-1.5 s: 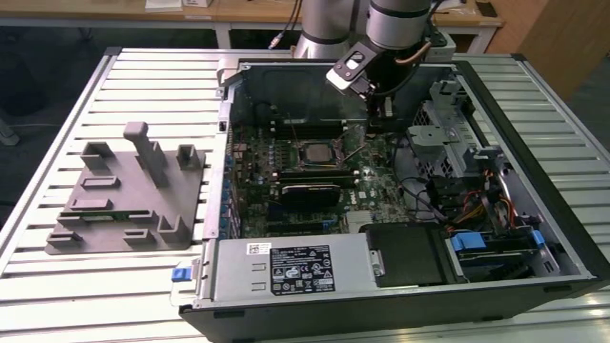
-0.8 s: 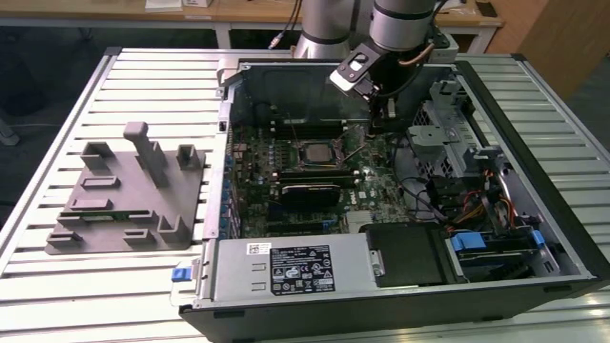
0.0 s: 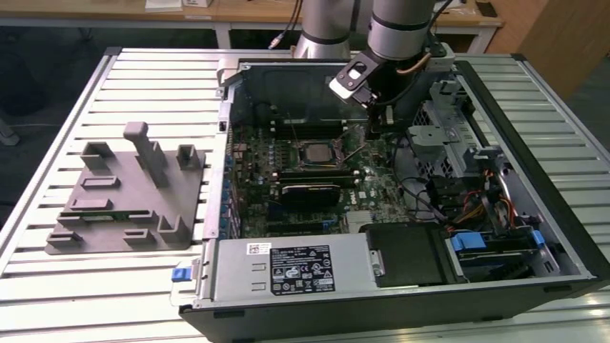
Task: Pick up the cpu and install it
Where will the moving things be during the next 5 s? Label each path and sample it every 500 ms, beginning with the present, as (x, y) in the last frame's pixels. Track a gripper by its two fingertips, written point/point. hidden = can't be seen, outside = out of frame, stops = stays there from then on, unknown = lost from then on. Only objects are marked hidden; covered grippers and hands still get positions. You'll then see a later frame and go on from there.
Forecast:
metal CPU socket retention plate: (353, 145) (350, 144) (347, 144) (345, 143) (342, 142) (336, 145) (328, 149) (319, 153) stops
gripper: (372, 142)/(372, 142) (371, 143)/(371, 143) (371, 143)/(371, 143) (367, 143)/(367, 143) (360, 143)/(359, 143) (351, 144)/(351, 143) (340, 144)/(339, 144) (329, 144)/(329, 144) (319, 145)/(319, 144) stops

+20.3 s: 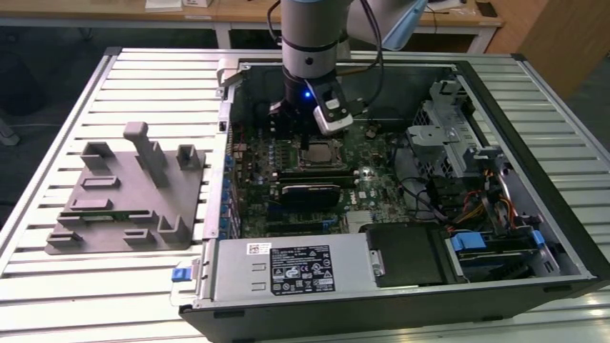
gripper: (306, 150)/(305, 150) (306, 150)/(306, 150) (315, 150)/(315, 150) (324, 150)/(324, 150) (324, 149)/(324, 149) (325, 146)/(324, 146) (325, 146)/(325, 146) (325, 146)/(325, 146) (324, 146)/(324, 146) (321, 146)/(320, 146) (316, 146)/(316, 146)

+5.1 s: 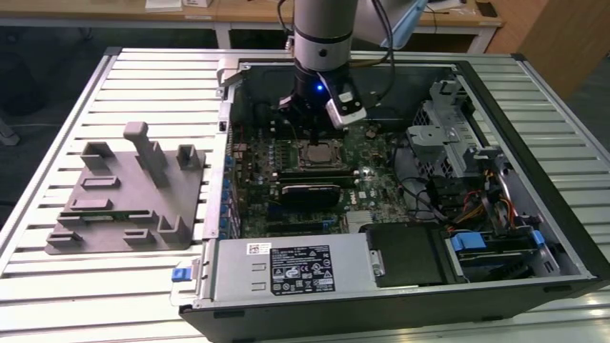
gripper: (315, 146)/(315, 146) (311, 146)/(310, 146) (306, 146)/(306, 146) (302, 146)/(302, 146) (300, 146)/(299, 146) (297, 146)/(297, 146) (295, 145)/(295, 145) (293, 144)/(292, 144) (288, 143)/(288, 143) stops

